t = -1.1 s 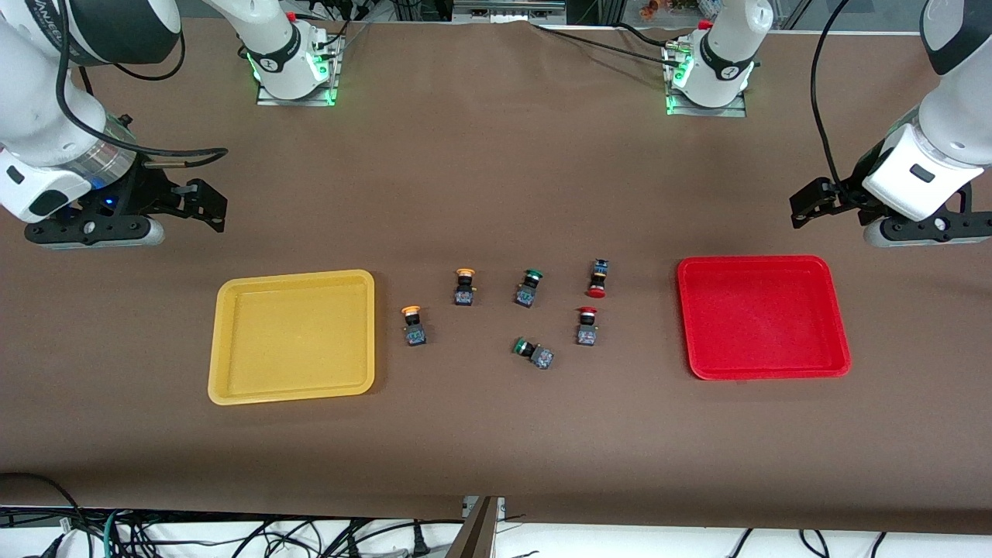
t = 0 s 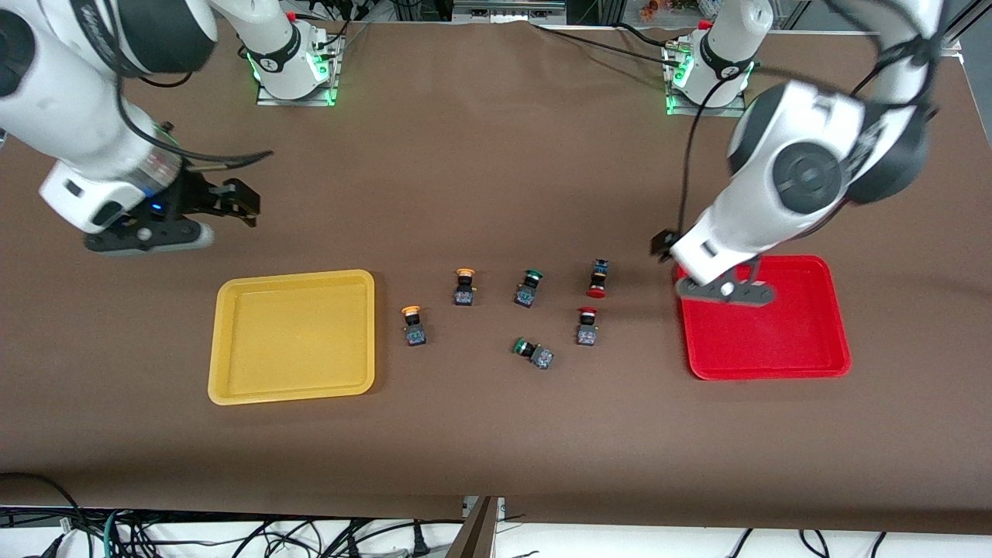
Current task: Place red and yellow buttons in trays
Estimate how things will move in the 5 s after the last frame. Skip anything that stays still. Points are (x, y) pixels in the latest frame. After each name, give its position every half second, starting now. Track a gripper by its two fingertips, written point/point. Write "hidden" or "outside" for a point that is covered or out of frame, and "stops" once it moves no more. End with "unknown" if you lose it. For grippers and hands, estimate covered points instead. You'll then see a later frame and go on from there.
yellow push button: (414, 325) (414, 325) (414, 325) hidden hidden hidden hidden hidden (295, 352) (295, 352) hidden
red push button: (598, 279) hidden hidden hidden hidden hidden hidden hidden (741, 313) (741, 313) hidden
robot's left gripper: (664, 257)/(716, 262) (588, 284)/(632, 291) (579, 272)/(618, 279) (586, 272)/(605, 276) (665, 280)/(681, 284) (732, 300)/(748, 307) (691, 304)/(730, 322) (589, 310)/(632, 322) (572, 332)/(612, 344) (572, 329)/(603, 339) (620, 323)/(638, 327)
robot's right gripper: (191, 229)/(251, 224) (338, 289)/(384, 277) (395, 316)/(434, 308) (408, 323)/(423, 321) (380, 321)/(394, 318) (291, 348)/(306, 342) (306, 339)/(342, 328) (410, 297)/(450, 297) (437, 287)/(472, 292) (453, 287)/(469, 289) (369, 316)/(387, 313)

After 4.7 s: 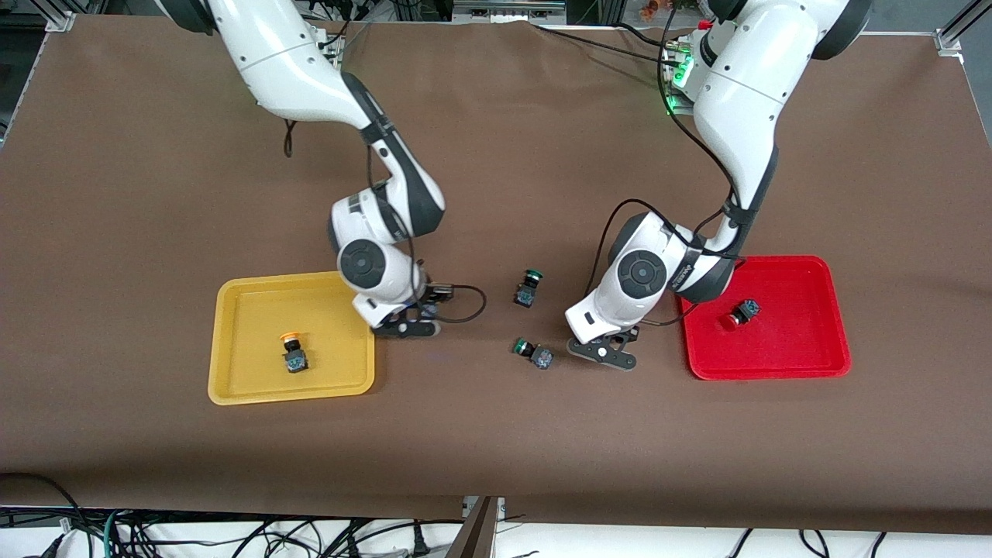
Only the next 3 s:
robot's left gripper: (586, 332)/(604, 337) (688, 313)/(708, 319) (780, 320)/(798, 329) (777, 314)/(819, 339) (826, 253)/(889, 273) (850, 215)/(917, 224) (837, 199)/(901, 204)
robot's right gripper: (422, 298)/(439, 298) (334, 329)/(351, 325) (317, 340)/(354, 331) (259, 287)/(312, 274) (191, 206)/(249, 194) (185, 212)/(243, 201) (163, 217)/(225, 207)

